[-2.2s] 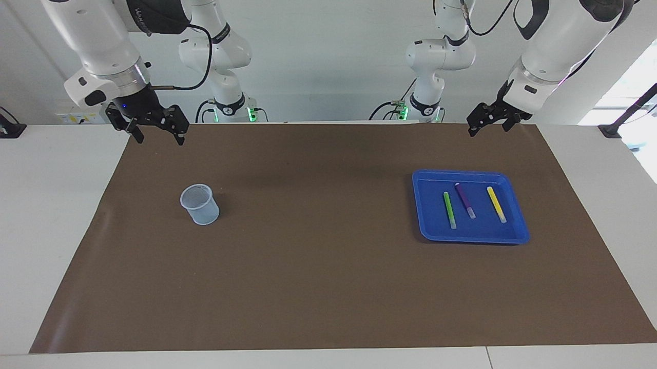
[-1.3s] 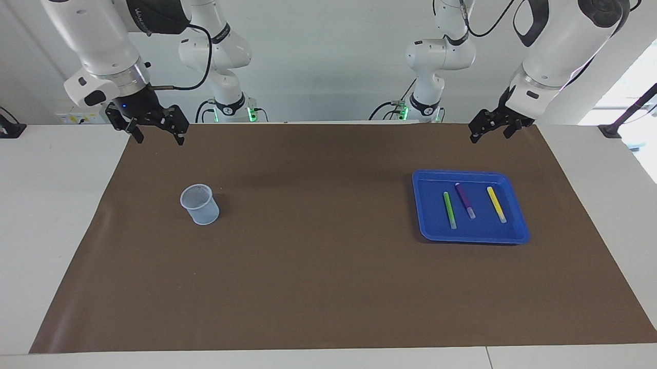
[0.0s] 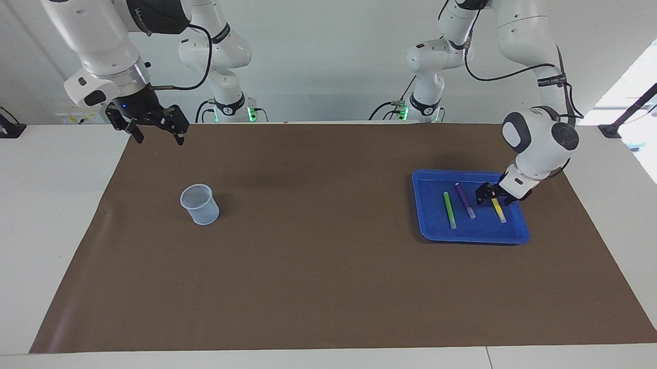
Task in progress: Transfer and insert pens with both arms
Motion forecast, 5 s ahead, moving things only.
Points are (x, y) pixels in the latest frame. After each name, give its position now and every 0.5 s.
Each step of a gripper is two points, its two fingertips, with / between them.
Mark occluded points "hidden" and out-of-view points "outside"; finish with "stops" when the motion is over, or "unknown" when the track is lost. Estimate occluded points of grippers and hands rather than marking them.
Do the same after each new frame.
yellow pen: (497, 205) (497, 205) (497, 205) (494, 205) (493, 205) (477, 188) (427, 156) (372, 135) (347, 128) stops
robot's left gripper: (480, 204)/(506, 205) (480, 206)/(505, 206) (483, 207)/(503, 207) (491, 208)/(495, 208) (491, 207)/(496, 207) (482, 193)/(487, 192) (426, 162)/(429, 159) (370, 137)/(372, 133) (345, 133)/(345, 128) stops
robot's right gripper: (141, 141)/(179, 143) (141, 141)/(179, 143) (141, 141)/(179, 143) (141, 141)/(179, 143) (141, 141)/(179, 143) (141, 141)/(179, 143) (141, 141)/(179, 143) (144, 139)/(182, 140) (187, 138)/(222, 132) (253, 133)/(285, 122) (298, 129)/(330, 118)

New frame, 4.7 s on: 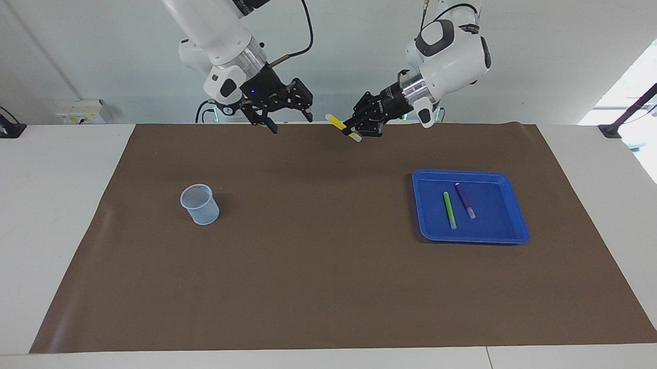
yellow pen: (344, 128) (345, 131) (347, 132) (347, 133) (348, 133) (348, 133) (333, 133) (284, 146) (250, 159) (200, 176) (185, 186)
robot's left gripper: (344, 133)/(343, 128) (345, 136)/(344, 131) (346, 136)/(345, 131) (348, 138)/(346, 133) (349, 139)/(348, 134) (349, 138)/(348, 134) (350, 140)/(346, 129) (364, 146)/(353, 122) (386, 157)/(384, 140) (423, 164)/(433, 154) (461, 186)/(482, 181)
robot's right gripper: (277, 131)/(309, 120) (308, 127)/(340, 116) (314, 132)/(345, 121) (321, 131)/(345, 123) (331, 132)/(344, 127) (337, 131)/(343, 128) (330, 130)/(335, 129) (270, 142)/(276, 141) (225, 162)/(232, 161) (180, 176)/(187, 175) (178, 183)/(184, 182)

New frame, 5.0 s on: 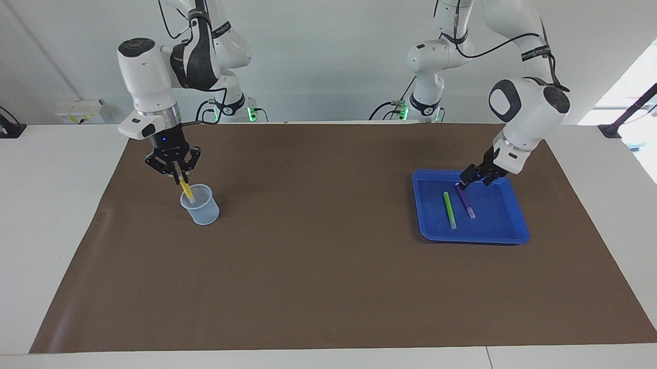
yellow pen: (185, 187) (191, 194) (191, 196) (191, 197) (192, 197) (202, 197) (200, 205) stops
purple pen: (465, 201) (465, 201) (465, 201) (465, 201) (468, 201) (469, 196) (468, 179) (442, 170) (410, 146) (382, 131) (370, 129)
robot's left gripper: (463, 188)/(485, 184) (462, 205)/(482, 204) (463, 206)/(478, 204) (463, 205)/(473, 204) (466, 204)/(471, 204) (474, 200)/(478, 199) (467, 185)/(471, 184) (433, 170)/(434, 167) (410, 151)/(410, 147) (381, 136)/(380, 132) (371, 137)/(370, 133)
robot's right gripper: (179, 184)/(185, 183) (186, 192)/(192, 191) (185, 194)/(191, 193) (184, 194)/(190, 193) (176, 194)/(196, 191) (159, 179)/(193, 174) (146, 154)/(182, 151) (150, 144)/(188, 144) (221, 135)/(255, 130) (288, 119)/(318, 109) (323, 116)/(354, 105)

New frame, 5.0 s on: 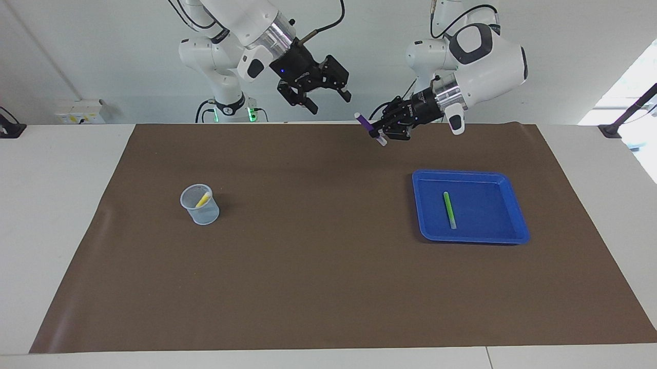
purple pen: (371, 129) (363, 133) (363, 134) (363, 135) (358, 139) (341, 151) (284, 166) (218, 170) (194, 174) (185, 185) (191, 190)
robot's left gripper: (371, 137)/(370, 132) (362, 138)/(361, 134) (363, 140)/(362, 135) (363, 141)/(362, 136) (362, 141)/(361, 136) (370, 144)/(364, 124) (394, 156)/(392, 137) (438, 169)/(452, 160) (449, 191)/(474, 189) (439, 213)/(465, 213) (441, 215)/(460, 215)
robot's right gripper: (322, 115)/(353, 104) (339, 128)/(370, 118) (339, 129)/(368, 120) (348, 131)/(359, 128) (352, 130)/(358, 128) (334, 142)/(340, 141) (269, 167)/(275, 166) (203, 164)/(211, 163) (172, 177)/(179, 176) (179, 181)/(185, 180) (185, 189)/(192, 188)

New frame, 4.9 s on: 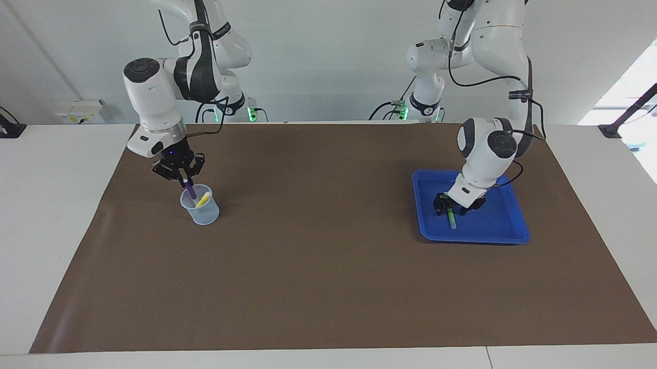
green pen: (450, 210) (451, 210) (455, 208) (461, 195) (446, 171) (401, 144) (359, 126) (345, 123) stops
robot's left gripper: (440, 215)/(461, 215) (449, 215)/(453, 215) (454, 213)/(458, 213) (463, 202)/(468, 202) (447, 178)/(450, 176) (400, 146)/(401, 142) (358, 131)/(358, 127) (343, 129)/(342, 125) stops
robot's right gripper: (184, 187)/(190, 185) (190, 196)/(197, 194) (178, 196)/(206, 191) (162, 182)/(197, 175) (141, 150)/(180, 148) (146, 144)/(184, 143) (209, 136)/(244, 127) (292, 124)/(323, 107) (309, 123)/(338, 106) (323, 118)/(341, 108) (331, 118)/(336, 115)

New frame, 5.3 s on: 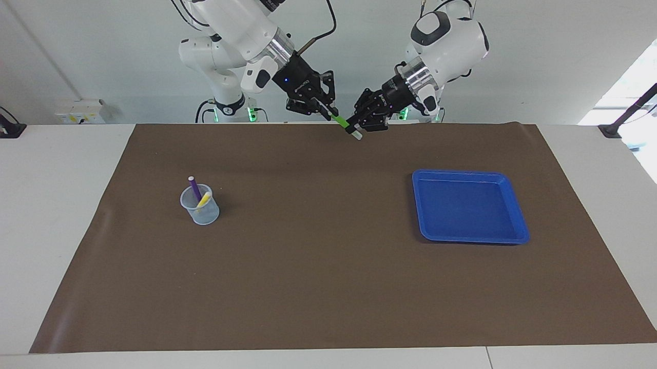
green pen: (345, 125) (314, 145) (239, 165) (198, 181) (190, 189) (190, 195) (190, 198) (190, 200) (191, 203) (195, 207) (195, 207)
robot's left gripper: (347, 132)/(345, 125) (360, 136)/(350, 113) (391, 149)/(389, 132) (425, 146)/(438, 136) (457, 137)/(485, 130) (478, 120)/(514, 119) (472, 138)/(506, 138) (471, 138)/(505, 138) (476, 135)/(509, 136) (479, 133)/(513, 133) (481, 133)/(515, 133)
robot's right gripper: (327, 120)/(333, 117) (284, 143)/(290, 141) (218, 160)/(224, 159) (188, 175)/(195, 174) (182, 184)/(189, 182) (182, 189)/(188, 187) (183, 194)/(189, 192) (183, 196)/(188, 194) (180, 198)/(191, 195) (167, 199)/(197, 191) (152, 184)/(187, 179)

